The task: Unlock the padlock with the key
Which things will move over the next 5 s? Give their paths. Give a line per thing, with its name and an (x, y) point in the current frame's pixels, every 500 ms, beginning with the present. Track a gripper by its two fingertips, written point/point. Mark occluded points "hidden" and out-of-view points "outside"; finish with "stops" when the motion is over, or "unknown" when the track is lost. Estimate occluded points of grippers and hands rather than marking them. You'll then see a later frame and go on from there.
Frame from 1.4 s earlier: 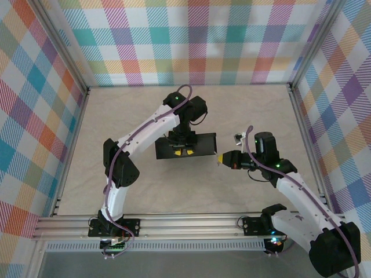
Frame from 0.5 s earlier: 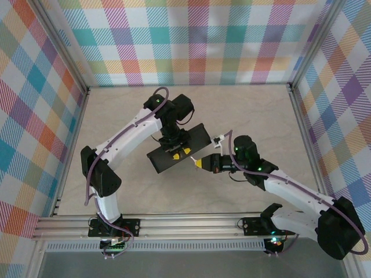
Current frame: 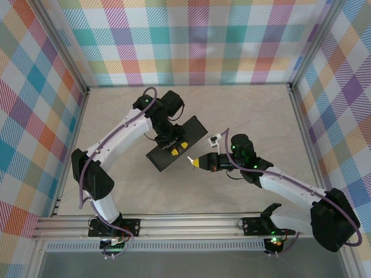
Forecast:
black box with painted lid: (177, 144) (177, 144) (177, 145) (176, 143) (175, 142) (173, 139) (173, 138) (174, 138) (172, 136) (170, 136) (169, 139)
small padlock: (179, 147) (179, 147) (179, 147) (178, 147) (177, 146) (175, 143) (174, 142) (174, 142) (171, 140) stops
silver keys on a ring: (192, 162) (190, 160) (188, 158) (186, 156) (184, 154) (182, 151) (182, 150) (182, 150) (180, 147) (178, 147) (177, 147)
robot's left gripper: (178, 151)/(183, 148) (180, 151)/(185, 148) (179, 151)/(184, 148) (179, 152)/(184, 148) (178, 150)/(183, 147) (177, 148)/(181, 143) (176, 146)/(181, 141) (176, 147)/(180, 143) (174, 144)/(178, 140) stops
robot's right gripper: (194, 163)/(194, 163) (191, 161)/(191, 161) (189, 158)/(189, 158) (188, 156)/(188, 156) (187, 154)/(187, 154) (184, 151)/(184, 151) (184, 150)/(184, 150) (183, 150)/(183, 150) (182, 146)/(182, 146) (180, 144)/(180, 144) (179, 146)/(179, 146)

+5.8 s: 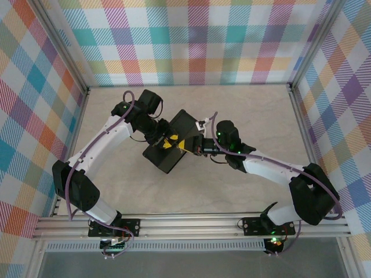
black box with painted lid: (170, 141) (170, 142) (169, 143) (169, 147) stops
robot's left gripper: (172, 143)/(175, 140) (171, 143)/(175, 139) (170, 143)/(174, 139) (170, 146)/(173, 142) (170, 142)/(170, 142) (163, 137)/(169, 133) (158, 129)/(168, 129) (162, 130)/(169, 137) (176, 135)/(176, 147) (177, 136)/(177, 146) (175, 130)/(175, 141)
robot's right gripper: (180, 144)/(180, 144) (176, 143)/(176, 143) (182, 140)/(183, 141) (187, 146)/(190, 142) (179, 152)/(181, 144) (189, 146)/(192, 139) (187, 144)/(189, 136) (188, 144)/(189, 137) (193, 142)/(195, 134) (189, 135)/(190, 133) (189, 136)/(191, 134)

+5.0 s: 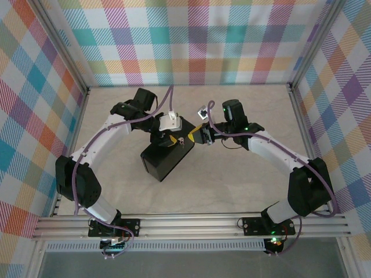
robot's right gripper: (189, 136)/(191, 134) (188, 137)/(189, 136) (185, 137)/(186, 137) (183, 138)/(184, 138) (181, 137)/(182, 137) (182, 139)/(183, 139) (182, 140)/(183, 140) (183, 139)/(183, 139) (182, 139)/(183, 139) (181, 137)/(181, 138) (192, 135)/(194, 130)

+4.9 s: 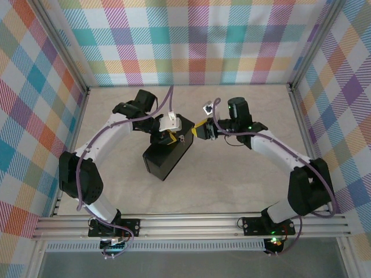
robot's right gripper: (192, 131)/(195, 128) (191, 138)/(192, 131) (185, 142)/(186, 135) (184, 141)/(184, 135) (183, 141)/(183, 136) (185, 140)/(185, 135) (184, 139)/(184, 136) (184, 138)/(184, 138) (184, 137)/(184, 137) (184, 135)/(184, 135) (183, 135)/(187, 136)

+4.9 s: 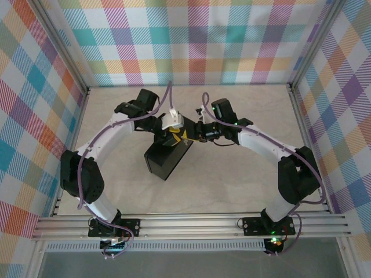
black box with painted lid: (170, 147) (170, 147) (170, 147) (170, 146) (170, 146) (171, 144) (172, 139) (173, 134) (171, 130) stops
small padlock: (176, 136) (176, 136) (176, 137) (175, 136) (174, 135) (172, 134) (171, 129) (170, 124) (167, 120) (166, 118) (166, 117)
robot's left gripper: (178, 132)/(179, 140) (168, 119)/(172, 125) (153, 115)/(160, 116) (149, 130)/(156, 130) (150, 131)/(158, 132) (152, 132)/(160, 133) (155, 132)/(162, 133) (167, 141)/(172, 142) (160, 136)/(165, 136) (151, 119)/(158, 117) (149, 114)/(157, 112)
robot's right gripper: (184, 136)/(186, 137) (182, 138)/(187, 130) (175, 145)/(177, 132) (176, 143)/(177, 136) (176, 137)/(178, 134) (177, 134)/(179, 135) (175, 129)/(178, 131) (174, 122)/(177, 124) (171, 117)/(174, 118) stops

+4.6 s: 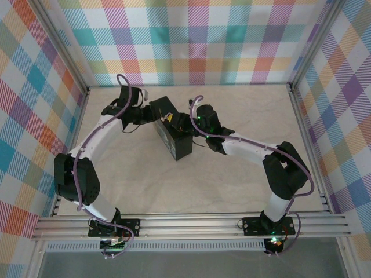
black box with painted lid: (171, 128) (171, 128) (171, 127) (172, 126) (172, 126) (171, 126) (171, 126) (170, 126) (173, 124) (179, 124) (178, 123)
small padlock: (166, 118) (166, 116) (164, 114) (173, 119) (199, 136) (220, 149) (220, 150) (220, 150) (220, 150) (220, 150) hidden
robot's left gripper: (150, 117)/(158, 114) (149, 112)/(157, 110) (154, 107)/(161, 105) (155, 106)/(162, 105) (151, 106)/(159, 104) (143, 104)/(152, 102) (138, 113)/(147, 110) (137, 112)/(146, 109) (136, 110)/(145, 108) (152, 119)/(159, 117) (155, 122)/(162, 120)
robot's right gripper: (171, 117)/(174, 118) (170, 116)/(173, 117) (167, 113)/(170, 114) (169, 108)/(172, 109) (211, 117)/(214, 118) (214, 139)/(226, 140) (171, 127)/(188, 120) (163, 134)/(181, 125) (171, 127)/(187, 125) (191, 127)/(199, 132) (188, 131)/(195, 138)

